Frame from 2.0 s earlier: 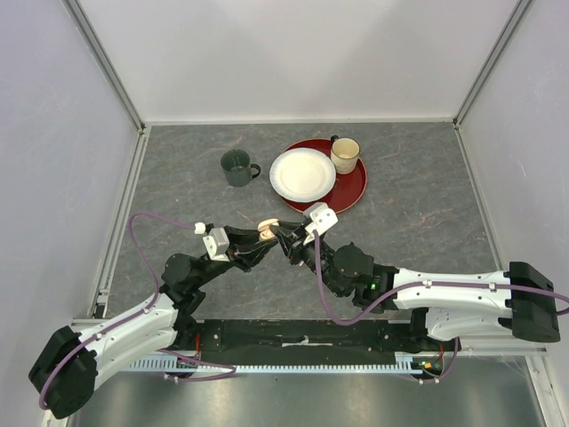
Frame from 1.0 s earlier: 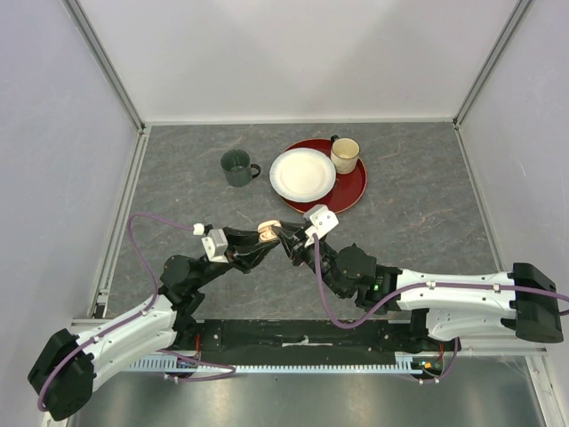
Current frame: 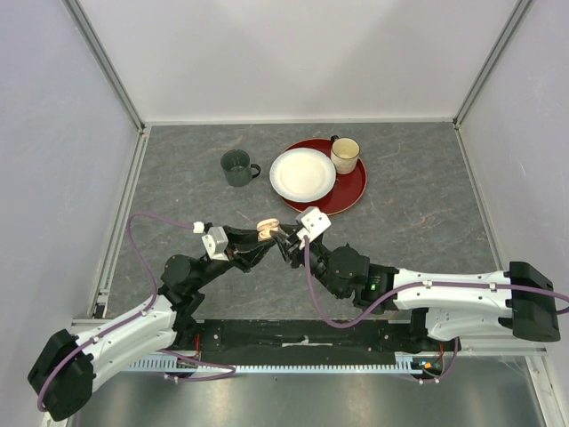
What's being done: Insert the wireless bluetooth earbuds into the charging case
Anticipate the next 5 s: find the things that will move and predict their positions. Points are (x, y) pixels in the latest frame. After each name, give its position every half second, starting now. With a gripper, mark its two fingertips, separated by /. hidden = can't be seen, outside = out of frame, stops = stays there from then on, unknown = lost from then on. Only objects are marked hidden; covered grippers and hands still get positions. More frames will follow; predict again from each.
beige earbud charging case: (268, 230) (264, 227) (251, 231) (243, 232) (241, 233) (240, 232) (241, 232) stops
beige wireless earbud: (271, 233) (269, 230) (257, 233) (250, 234) (247, 235) (246, 234) (247, 234) stops
beige wireless earbud: hidden (304, 262) (304, 262) (304, 262) (304, 262) (304, 262) (304, 262) (303, 262) (303, 261) (308, 260) (317, 260)
robot's left gripper: (274, 230)/(277, 236) (270, 228)/(274, 234) (258, 230)/(263, 237) (250, 231)/(255, 238) stops
robot's right gripper: (270, 232)/(278, 225) (278, 221)/(308, 207) (313, 204)/(340, 213) (301, 243)/(318, 255) (299, 248)/(310, 259) (303, 255)/(313, 264) (306, 254)/(313, 262) (302, 255)/(309, 262) (302, 256)/(308, 262) (306, 257)/(308, 260) (318, 255)/(322, 256)

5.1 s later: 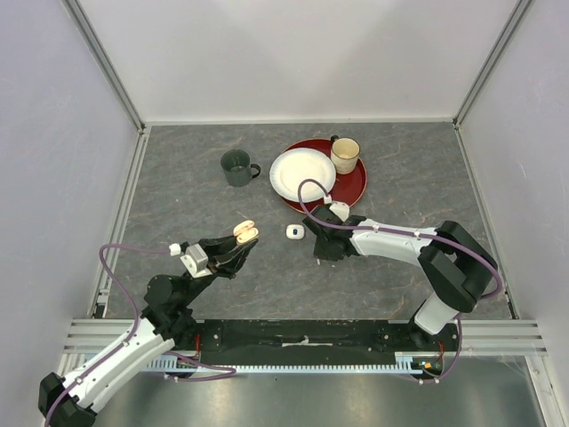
beige earbud charging case: (245, 232) (248, 231) (248, 231) (247, 231) (249, 231) (254, 231) (260, 228) stops
beige wireless earbud: (252, 234) (254, 233) (254, 233) (253, 233) (255, 233) (260, 233) (266, 230) (269, 231) hidden hidden hidden
beige wireless earbud: (318, 260) (320, 260) (319, 260) (318, 259) (316, 248) (312, 224) (297, 212) (278, 222) (264, 231) (260, 234) (259, 235)
robot's left gripper: (252, 231)/(257, 237) (254, 231)/(259, 237) (254, 231)/(259, 237) (253, 231)/(258, 237) (253, 231)/(258, 237) (259, 231)/(264, 237) (265, 229)/(270, 234) (270, 230)/(274, 236) stops
robot's right gripper: (320, 255)/(323, 256) (320, 254)/(324, 254) (316, 254)/(325, 254) (317, 254)/(322, 254) (318, 252)/(321, 252) (316, 215)/(319, 215) (298, 208)/(300, 207) (276, 221)/(279, 219) (264, 230)/(266, 227) stops

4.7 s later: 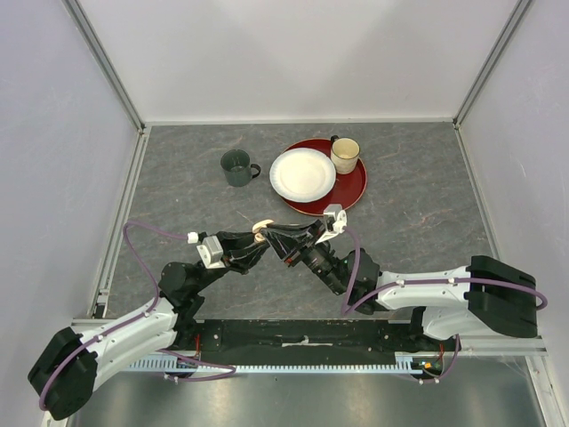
beige earbud charging case: (263, 230) (263, 230) (264, 230) (264, 230) (264, 230) (263, 229) (263, 230) (269, 234) (277, 241) (283, 245) (283, 246)
beige wireless earbud: hidden hidden hidden hidden hidden hidden hidden (274, 237) (282, 244) (287, 248) (288, 249)
beige wireless earbud: (260, 234) (259, 236) (260, 237) (260, 237) (260, 237) (260, 235) (260, 236) (265, 239) (272, 245) (277, 249) (278, 249)
robot's left gripper: (270, 231)/(274, 238) (271, 231)/(274, 238) (271, 232)/(275, 239) (271, 232)/(275, 239) (271, 231)/(274, 238) (270, 230)/(274, 237) (270, 230)/(274, 237) (275, 235)/(278, 242) (283, 245)/(285, 253) (287, 247)/(289, 254) (288, 247)/(290, 255)
robot's right gripper: (262, 228)/(264, 226) (260, 230)/(262, 227) (260, 230)/(263, 228) (260, 232)/(263, 230) (261, 235)/(263, 232) (254, 240)/(265, 230) (263, 227)/(286, 211) (280, 188)/(312, 185) (275, 208)/(304, 202) (271, 216)/(300, 210) (277, 217)/(305, 211)

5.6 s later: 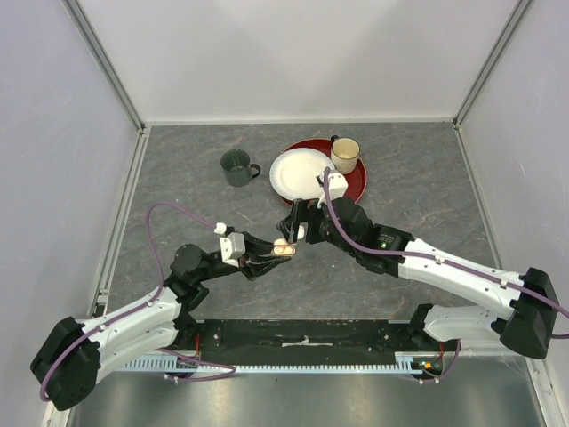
beige earbud charging case: (284, 247) (284, 239) (289, 236) (293, 246) (299, 252) (300, 254) (298, 255) stops
robot's left gripper: (288, 248)/(290, 255) (289, 240)/(291, 247) (292, 237)/(295, 240) (294, 248)/(298, 248) (303, 256)/(307, 254) (303, 258)/(306, 255) (301, 259)/(305, 256) (295, 259)/(303, 254) (274, 256)/(286, 252) (242, 226)/(266, 228) (210, 185)/(235, 185)
robot's right gripper: (278, 225)/(305, 220) (293, 224)/(321, 222) (325, 205)/(353, 211) (319, 213)/(346, 219) (319, 216)/(346, 222) (320, 218)/(347, 223) (320, 219)/(347, 225) (319, 221)/(345, 226) (319, 221)/(346, 225) (314, 218)/(341, 213) (369, 187)/(395, 194)

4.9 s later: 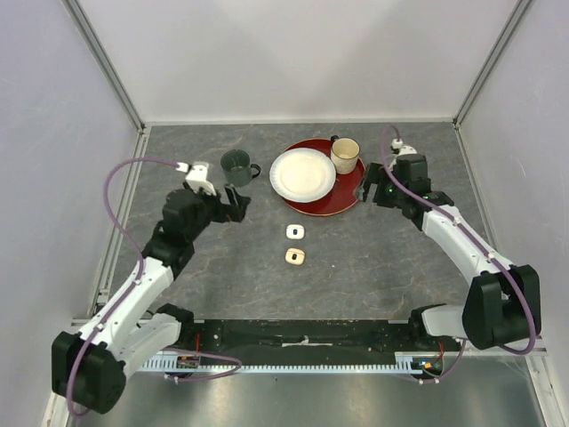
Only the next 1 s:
robot's left gripper: (223, 194)/(249, 197) (207, 188)/(231, 187) (199, 194)/(224, 191)
robot's right gripper: (355, 192)/(381, 197) (396, 191)/(425, 201) (400, 190)/(429, 199)

